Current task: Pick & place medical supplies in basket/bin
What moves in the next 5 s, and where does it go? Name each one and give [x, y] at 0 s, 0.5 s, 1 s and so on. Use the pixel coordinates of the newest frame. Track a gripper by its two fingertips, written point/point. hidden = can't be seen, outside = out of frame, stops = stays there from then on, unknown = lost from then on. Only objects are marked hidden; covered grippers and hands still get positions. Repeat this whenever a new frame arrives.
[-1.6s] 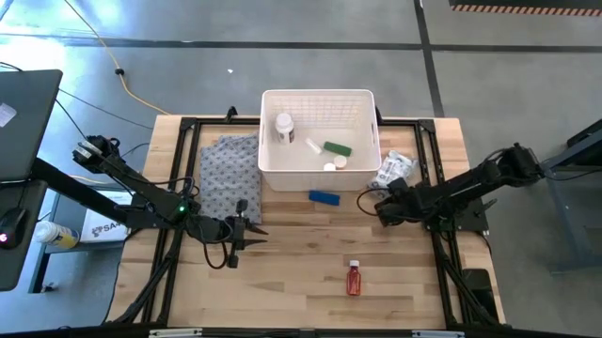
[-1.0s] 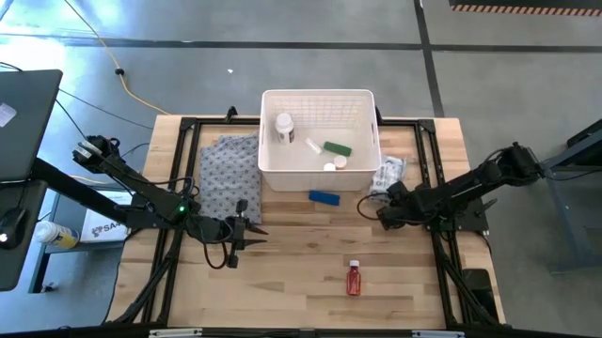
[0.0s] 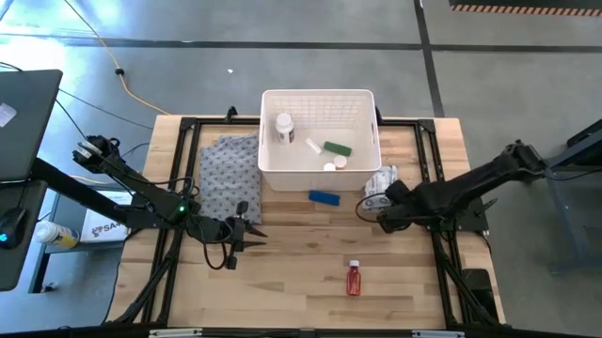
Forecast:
white printed medical packet: [380, 188] [381, 184] [382, 179] [358, 160] [335, 141] [306, 148] [302, 137] [300, 147] [303, 152] stops
robot's left gripper: [267, 236]/[266, 244] [267, 236]/[266, 244] [267, 236]/[266, 244] [267, 236]/[266, 244] [268, 236]/[267, 245] [268, 236]/[267, 244] [269, 229]/[268, 238] [272, 220]/[271, 229] stops
robot's right gripper: [397, 205]/[397, 205] [400, 194]/[400, 194] [400, 179]/[400, 179] [405, 140]/[405, 140] [355, 144]/[355, 144] [318, 150]/[318, 150] [316, 134]/[316, 134] [311, 145]/[311, 145] [309, 152]/[310, 150] [316, 146]/[318, 134] [331, 194]/[332, 179]

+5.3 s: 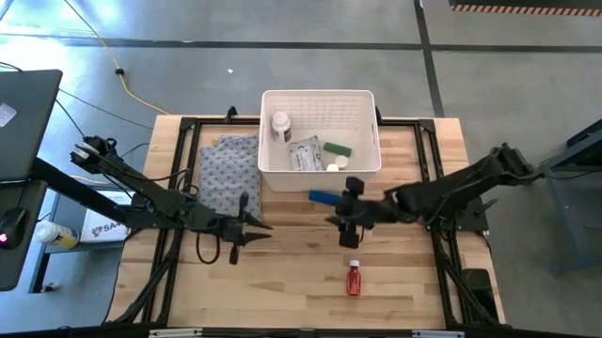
blue rectangular case: [325, 197] [325, 197] [325, 197] [324, 197] [324, 197] [321, 199] [314, 195] [314, 173] [317, 145] [320, 118] [325, 131]
robot's right gripper: [326, 219]/[328, 205] [326, 224]/[329, 212] [327, 208]/[331, 197] [329, 205]/[332, 195] [329, 205]/[332, 196] [329, 204]/[331, 198] [322, 203]/[323, 201] [331, 151]/[333, 148] [327, 122]/[329, 119] stops

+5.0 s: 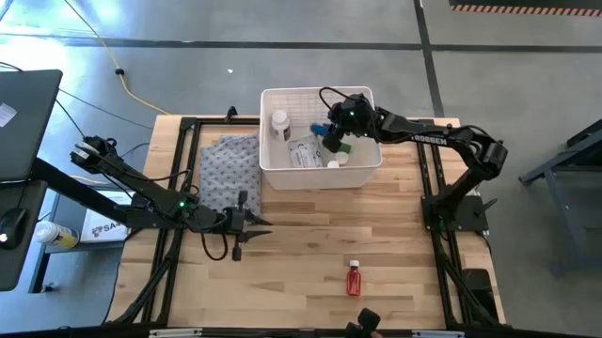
robot's right gripper: [323, 125]/[327, 119] [322, 125]/[327, 115] [327, 188]/[331, 176] [345, 236]/[349, 226] [346, 255]/[353, 244] [349, 265]/[360, 256] [350, 271]/[361, 262] [353, 267]/[365, 258] [356, 271]/[367, 262] [363, 271]/[374, 261] [363, 268]/[373, 257]

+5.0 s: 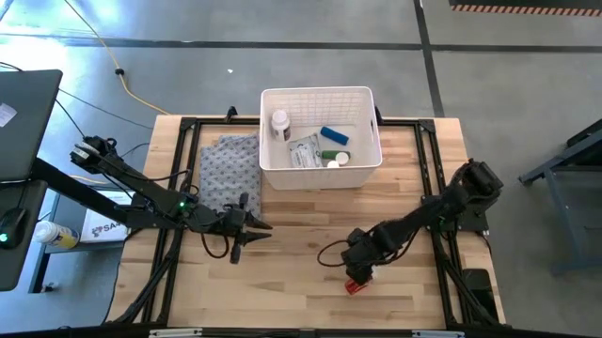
red bottle with white cap: [361, 282] [361, 282] [361, 282] [361, 282] [360, 280] [360, 277] [360, 277] [360, 276] [359, 276] [358, 272] [352, 257]
robot's right gripper: [363, 268]/[373, 257] [366, 285]/[369, 269] [369, 285]/[371, 269] [366, 284]/[368, 268] [368, 286]/[370, 273] [367, 286]/[369, 275] [365, 290]/[369, 278] [369, 293]/[373, 281] [369, 289]/[374, 277] [372, 287]/[374, 280] [365, 275]/[367, 268]

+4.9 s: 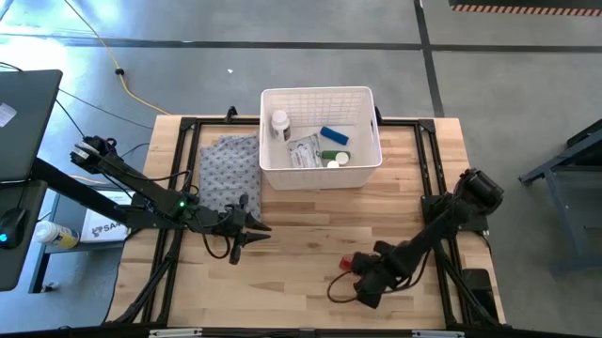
red bottle with white cap: [357, 268] [336, 214] [313, 142] [316, 121] [317, 124] [319, 126] [320, 129] [319, 128] [319, 126] [317, 132] [318, 138]
robot's right gripper: [367, 280]/[369, 273] [343, 226]/[345, 219] [317, 155]/[319, 147] [323, 133]/[326, 127] [328, 132]/[331, 126] [328, 140]/[331, 135] [328, 140]/[331, 135] [328, 141]/[331, 135] [325, 138]/[328, 132] [325, 145]/[328, 139] [326, 149]/[329, 144]

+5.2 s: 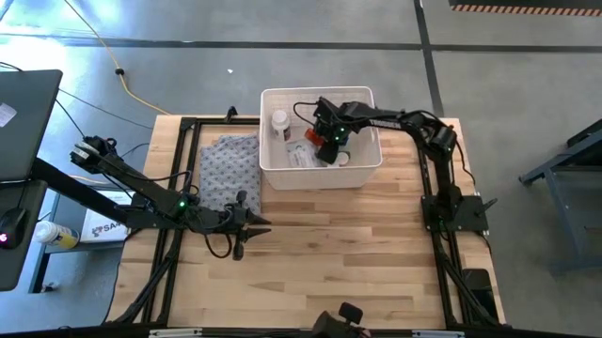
robot's left gripper: [271, 223]/[271, 231] [271, 223]/[271, 231] [271, 223]/[271, 231] [270, 223]/[270, 231] [270, 223]/[270, 231] [270, 223]/[270, 231] [270, 220]/[271, 229] [270, 218]/[270, 226] [270, 208]/[272, 215] [285, 200]/[288, 207] [284, 179]/[287, 185]
robot's right gripper: [326, 152]/[329, 147] [326, 154]/[328, 149] [325, 155]/[328, 148] [324, 156]/[328, 148] [321, 147]/[327, 135] [322, 146]/[328, 132] [327, 135]/[335, 118] [328, 182]/[335, 163] [332, 217]/[340, 201] [331, 214]/[340, 199] [327, 187]/[338, 173]

